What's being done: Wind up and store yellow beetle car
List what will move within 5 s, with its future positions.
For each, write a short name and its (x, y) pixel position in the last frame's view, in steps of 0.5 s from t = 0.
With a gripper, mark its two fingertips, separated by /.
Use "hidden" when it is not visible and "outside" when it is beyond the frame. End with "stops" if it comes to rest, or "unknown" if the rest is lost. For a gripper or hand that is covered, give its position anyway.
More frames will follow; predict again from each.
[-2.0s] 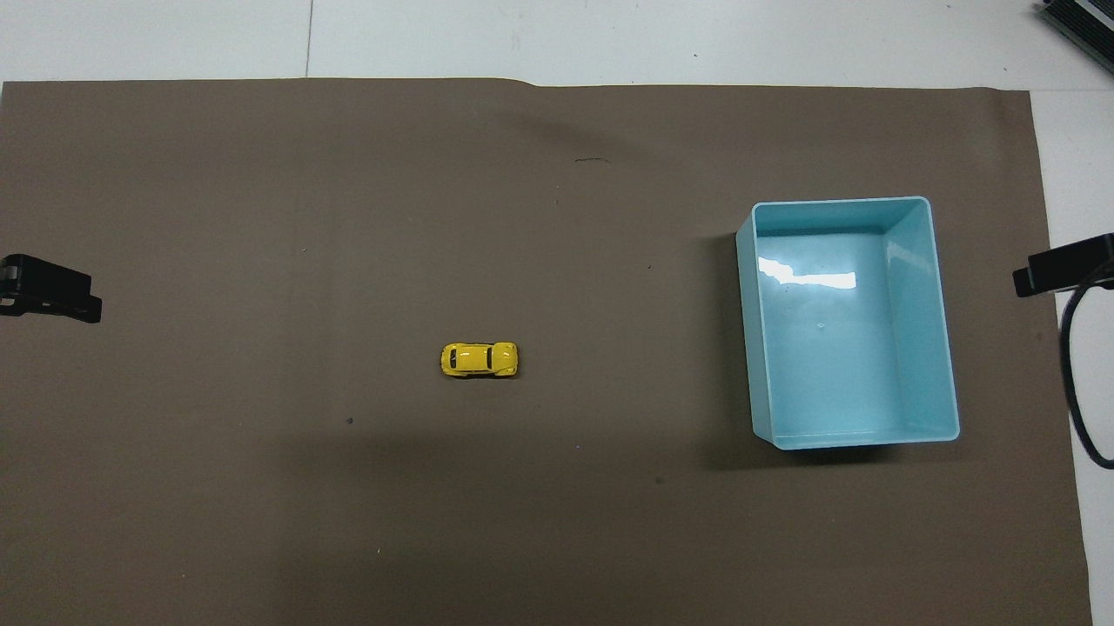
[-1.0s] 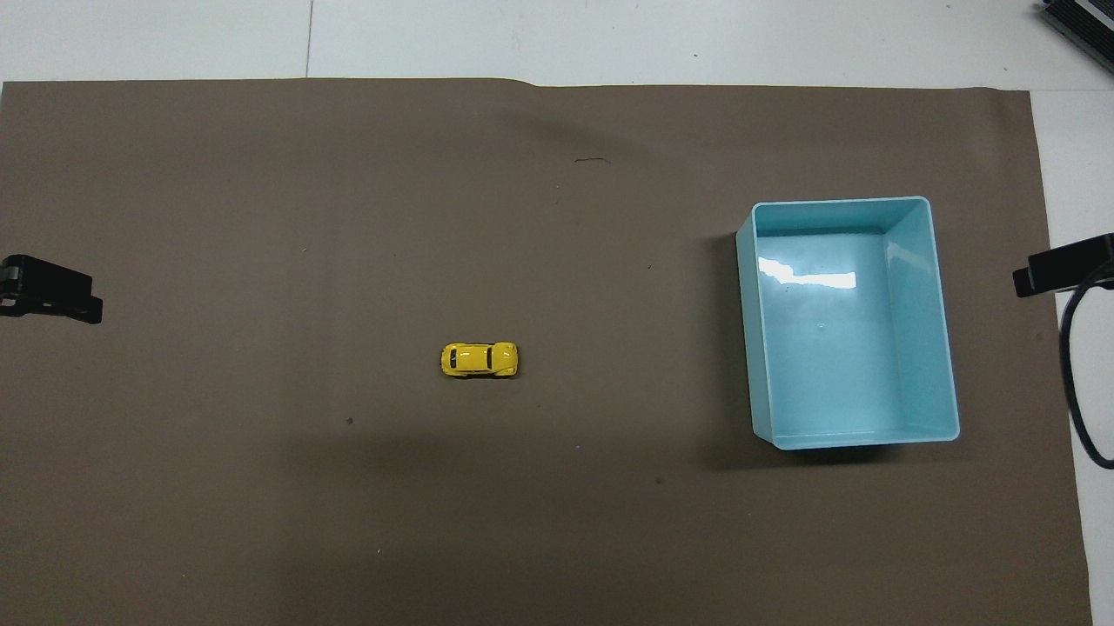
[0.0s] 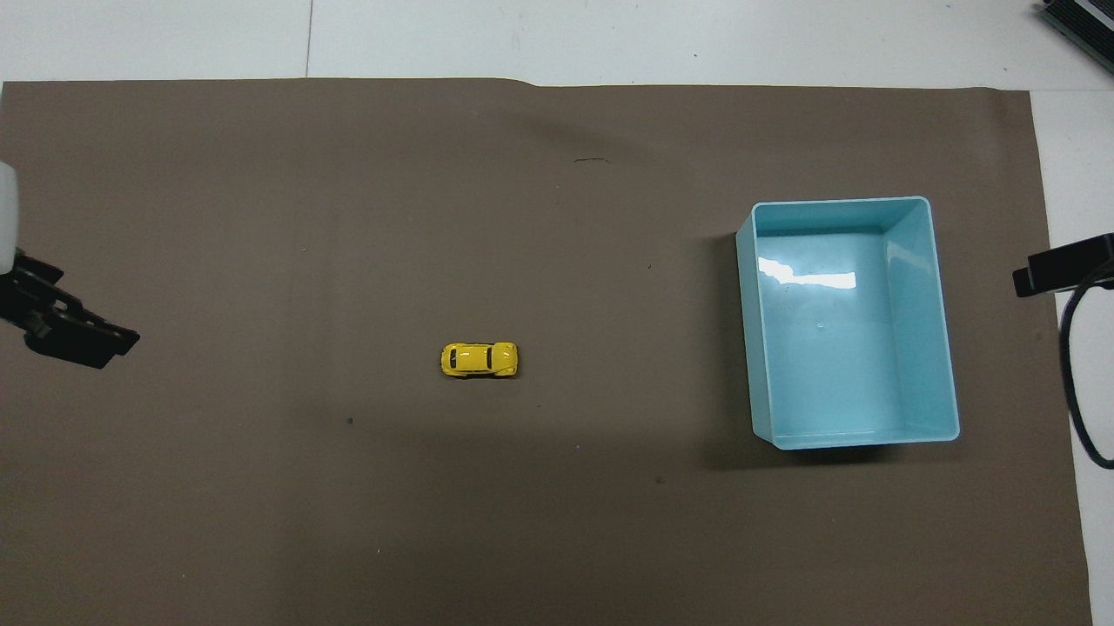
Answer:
robot's left gripper: (126, 340)/(53, 280) (193, 331)/(154, 255) (212, 327)/(194, 244) (301, 325)/(295, 249) (419, 360)/(415, 292) (458, 381)/(454, 317) (472, 385)/(469, 324) (480, 385)/(476, 337) (475, 372)/(473, 346) stops
robot's right gripper: outside/(1028, 285) outside/(1028, 285) outside/(1026, 286) outside/(1022, 287) outside/(1018, 291) outside/(1017, 300) outside/(1015, 311) stops

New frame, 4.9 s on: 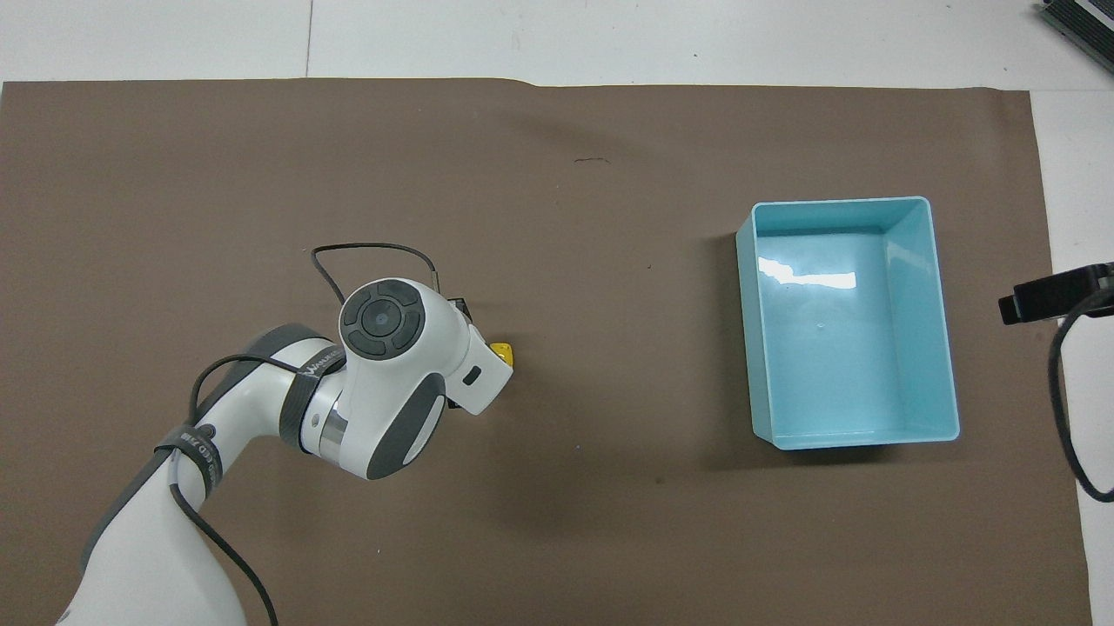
yellow beetle toy car: (475, 358) (461, 356) (439, 353) (413, 349) (385, 345) (355, 343) (389, 344) (610, 342) (681, 339) (707, 337) (707, 337)
robot's left gripper: (471, 370)/(469, 345) (456, 369)/(453, 343) (434, 365)/(431, 339) (406, 360)/(404, 334) (377, 355)/(376, 330) (346, 351)/(347, 325) (323, 357)/(326, 296) (286, 321)/(254, 260) (241, 288)/(171, 266) (142, 288)/(50, 278) (131, 312)/(35, 304)
robot's right gripper: outside/(1013, 312) (1112, 308)/(1011, 321) (1112, 304)/(1011, 317) (1107, 304)/(1006, 317) (1106, 304)/(1005, 317) (1106, 304)/(1005, 318) (1106, 303)/(1004, 317) (1099, 301)/(998, 317) (1044, 288)/(964, 343) (956, 289)/(909, 373) (891, 283)/(873, 374)

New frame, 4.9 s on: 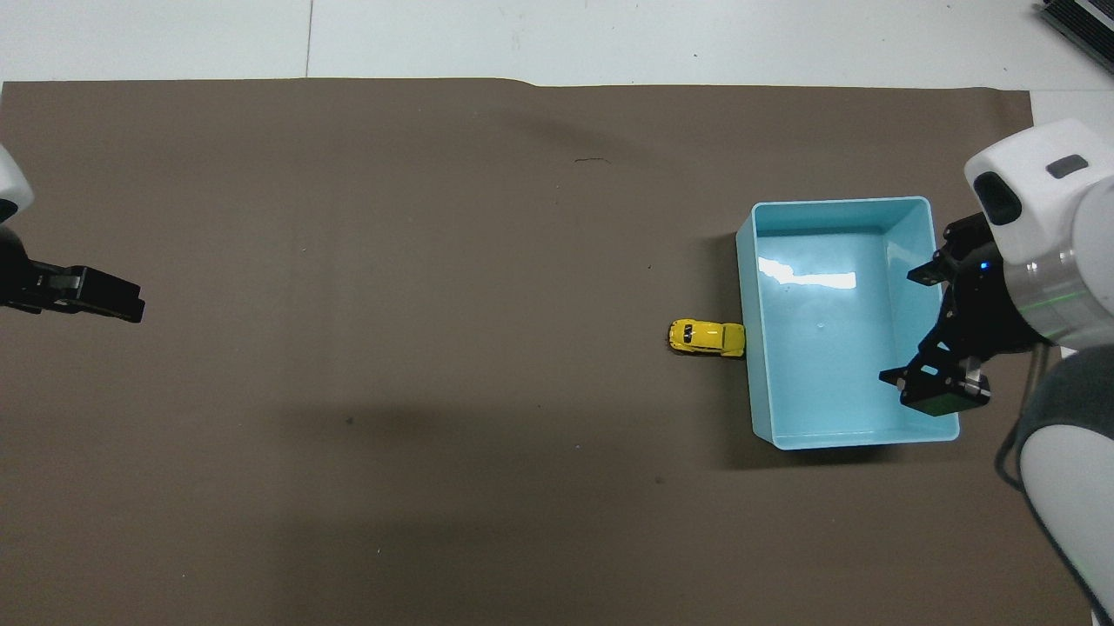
yellow beetle toy car: (707, 337) (707, 337) (707, 337) (707, 337) (707, 337) (707, 337) (707, 337) (704, 335) (698, 325) (710, 318) (758, 315)
robot's left gripper: (131, 310)/(35, 302) (127, 309)/(31, 303) (107, 307)/(9, 304) stops
robot's right gripper: (917, 283)/(893, 375) (822, 292)/(811, 377) (772, 305)/(767, 381) (746, 309)/(741, 379) (727, 310)/(723, 375) (717, 305)/(714, 366) (713, 315)/(712, 358) (711, 323)/(710, 349) (701, 308)/(701, 334) (712, 301)/(711, 329) (754, 298)/(753, 328)

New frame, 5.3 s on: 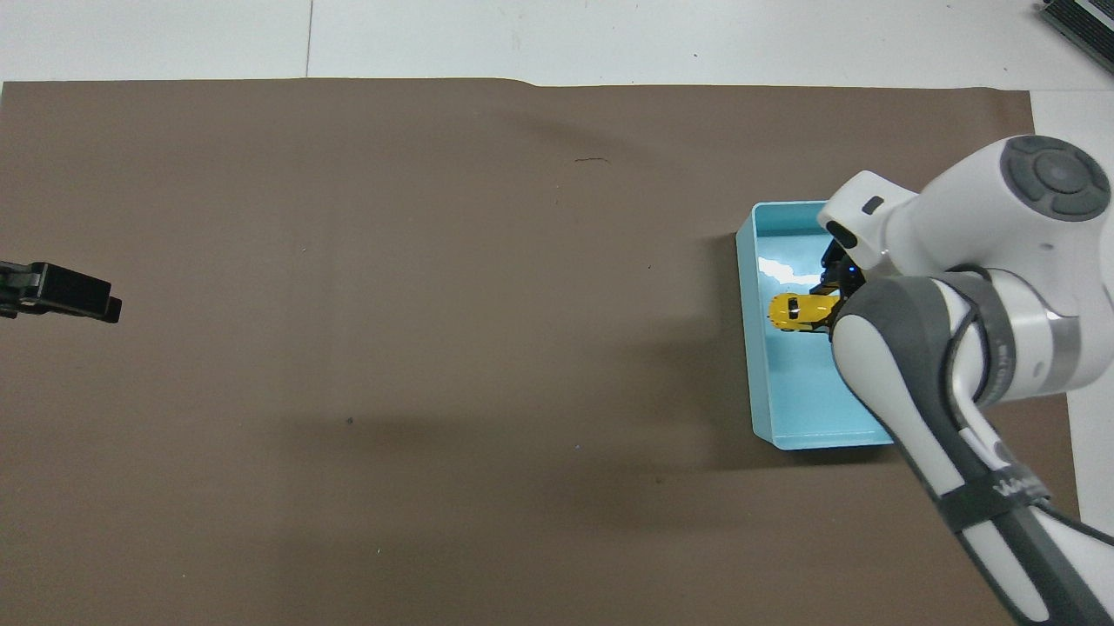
yellow beetle toy car: (811, 313) (839, 328) (833, 344) (827, 351) (822, 355) stops
robot's right gripper: (816, 295)/(818, 324) (847, 318)/(851, 346) (838, 331)/(841, 357) (831, 334)/(834, 360) (826, 338)/(829, 364) (829, 316)/(836, 377) (861, 276)/(867, 343) (927, 248)/(913, 323) (1000, 238)/(946, 305) (1052, 255)/(960, 280) (1061, 263)/(964, 268)

